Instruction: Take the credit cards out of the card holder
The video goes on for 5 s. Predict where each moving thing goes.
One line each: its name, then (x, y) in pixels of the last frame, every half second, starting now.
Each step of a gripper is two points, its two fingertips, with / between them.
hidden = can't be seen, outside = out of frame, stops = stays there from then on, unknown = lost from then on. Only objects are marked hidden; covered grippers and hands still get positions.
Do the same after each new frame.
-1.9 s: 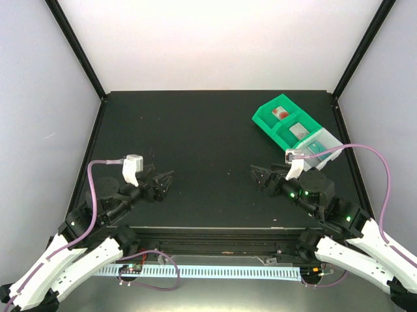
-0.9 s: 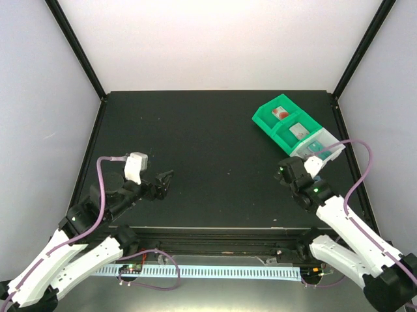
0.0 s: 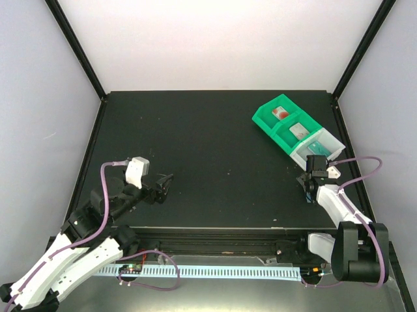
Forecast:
blue card holder: (315, 189) (315, 189) (300, 186) (277, 186) (278, 186) (261, 184) (252, 183) (251, 183) (239, 179) (231, 177) (229, 178)
robot's left gripper: (149, 165)/(173, 176) (150, 165)/(174, 176) (151, 165)/(174, 176) (150, 165)/(174, 176) (150, 165)/(174, 176) (154, 166)/(177, 177) (156, 171)/(179, 179) (168, 179)/(189, 185) (177, 179)/(197, 183) (179, 184)/(195, 184) (179, 186)/(194, 186)
robot's right gripper: (306, 178)/(317, 190) (304, 178)/(315, 188) (290, 173)/(301, 181) (270, 177)/(282, 183) (277, 178)/(290, 184) (257, 179)/(270, 181) (227, 178)/(240, 175) (267, 179)/(273, 180) (258, 177)/(263, 178) (229, 172)/(236, 171) (224, 173)/(233, 173)

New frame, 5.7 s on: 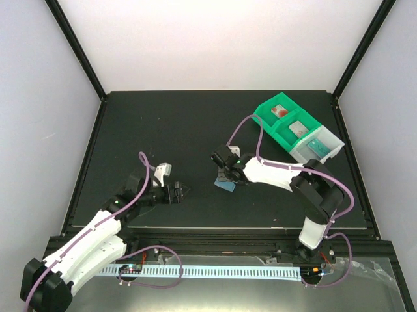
blue card holder: (227, 179) (227, 179) (221, 181) (206, 183) (201, 179) (203, 180) (205, 182) (208, 182) (214, 184) (218, 185) (220, 185)
white card with red circles: hidden hidden hidden hidden hidden hidden (205, 179) (205, 181) (209, 182) (211, 182) (213, 183)
robot's left gripper: (176, 189)/(192, 188) (176, 189)/(191, 188) (175, 190)/(191, 189) (178, 192)/(192, 190) (181, 195)/(194, 193) (181, 187)/(194, 185) (191, 181)/(203, 181) (190, 183)/(202, 183) (189, 183)/(200, 183) (194, 185)/(205, 184) (202, 183)/(210, 182)
robot's right gripper: (224, 173)/(233, 173) (227, 176)/(234, 175) (223, 178)/(223, 178) (211, 179)/(211, 179) (205, 172)/(205, 172) (221, 178)/(221, 178) (215, 174)/(215, 174) (218, 175)/(218, 175) (239, 187)/(239, 187) (247, 186)/(247, 186) (247, 186)/(247, 186)

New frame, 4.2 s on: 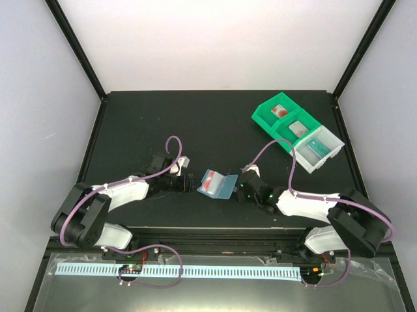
blue card holder: (218, 185) (219, 185) (221, 186) (220, 190) (217, 196) (215, 197) (215, 196) (214, 197) (214, 198) stops
white card with red circles: (210, 182) (212, 183) (214, 184) (212, 188) (208, 194) (207, 195) (207, 195) (206, 196) stops
robot's left gripper: (189, 184)/(201, 184) (197, 184)/(207, 183) (205, 185)/(208, 183) (205, 187)/(205, 187) (202, 195)/(202, 195) (200, 195)/(200, 195) (199, 195)/(200, 195) (198, 196)/(198, 196) (198, 197)/(198, 197) (197, 197)/(197, 197) (190, 199)/(195, 197)
robot's right gripper: (241, 187)/(241, 187) (247, 186)/(247, 186) (247, 186)/(247, 186) (242, 180)/(254, 180) (213, 188)/(219, 187) (201, 188)/(206, 188) (213, 192)/(218, 192) (209, 189)/(214, 189) (200, 186)/(204, 187) (210, 191)/(214, 191) (211, 196)/(215, 196)

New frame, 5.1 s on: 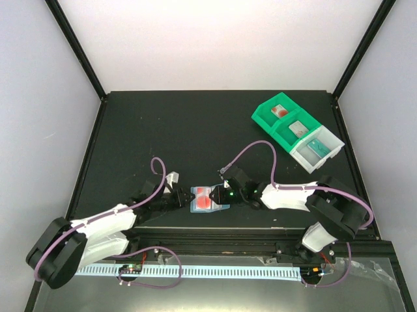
white card with red circles: (203, 198) (204, 198) (205, 198) (207, 198) (208, 198) (208, 197) (208, 197) (217, 193) (218, 194) (214, 198) (214, 202)
robot's left gripper: (189, 198)/(194, 196) (193, 197)/(197, 196) (197, 199)/(200, 199) (197, 199)/(200, 198) (197, 198)/(200, 197) (197, 197)/(200, 197) (197, 197)/(200, 197) (196, 197)/(200, 197) (193, 195)/(202, 194) (198, 192)/(205, 194) (202, 196)/(204, 198)
robot's right gripper: (210, 196)/(214, 196) (208, 196)/(212, 196) (208, 197)/(211, 197) (211, 196)/(211, 196) (213, 196)/(214, 196) (212, 196)/(215, 196) (215, 195)/(215, 195) (222, 191)/(222, 191) (224, 191)/(224, 191) (221, 193)/(221, 193) (220, 198)/(220, 198)

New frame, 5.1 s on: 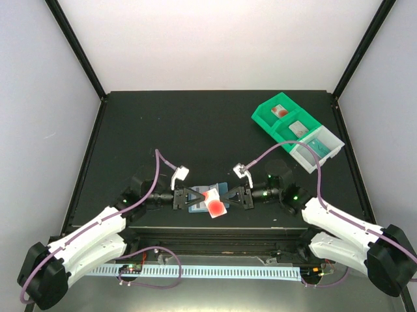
white card with red circles: (214, 203) (212, 199) (206, 188) (202, 183) (200, 181) (200, 181) (200, 179) (201, 179) (201, 182) (205, 182) (208, 175)
green and white three-compartment bin: (298, 132) (298, 132) (298, 132) (298, 132) (298, 132) (298, 132) (299, 133) (298, 138) (291, 149) (288, 156) (286, 157)
robot's left gripper: (203, 197)/(204, 198) (203, 195)/(203, 196) (197, 185)/(197, 185) (193, 183)/(194, 183) (191, 181)/(191, 181) (191, 181)/(191, 181) (190, 177)/(190, 177) (191, 178)/(191, 178) (192, 182)/(192, 182) (195, 182)/(195, 182) (197, 176)/(197, 176)
robot's right gripper: (220, 199)/(220, 199) (223, 195)/(225, 193) (256, 151)/(265, 153) (275, 134)/(289, 138) (275, 120)/(289, 126) (274, 124)/(286, 129) (277, 134)/(288, 138) (277, 141)/(286, 145) (270, 146)/(277, 151) (263, 156)/(274, 162) (250, 152)/(261, 156)

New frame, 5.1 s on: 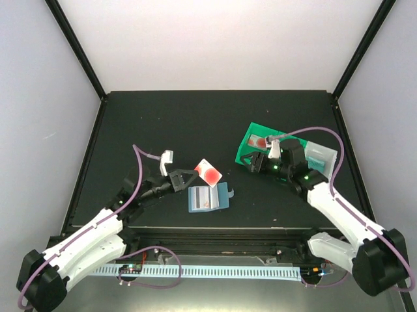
white card with red circles: (208, 173) (207, 169) (206, 167) (205, 175) (203, 181) (197, 176) (199, 173) (207, 168) (231, 151) (246, 147) (258, 144)
robot's left gripper: (197, 173)/(197, 173) (195, 168)/(195, 168) (194, 169)/(195, 168) (198, 175)/(199, 177) (199, 175)/(200, 175) (192, 170)/(192, 170) (190, 168)/(190, 168) (183, 168)/(188, 168) (173, 168)/(187, 169) (176, 177)/(192, 178) (176, 178)/(192, 179)
robot's right gripper: (241, 159)/(250, 161) (213, 173)/(220, 176) (209, 174)/(209, 174) (209, 186)/(209, 186) (209, 191)/(212, 188) (208, 188)/(210, 188) (206, 181)/(206, 181) (215, 178)/(215, 178) (240, 159)/(240, 159) (261, 149)/(261, 149) (259, 147)/(259, 147)

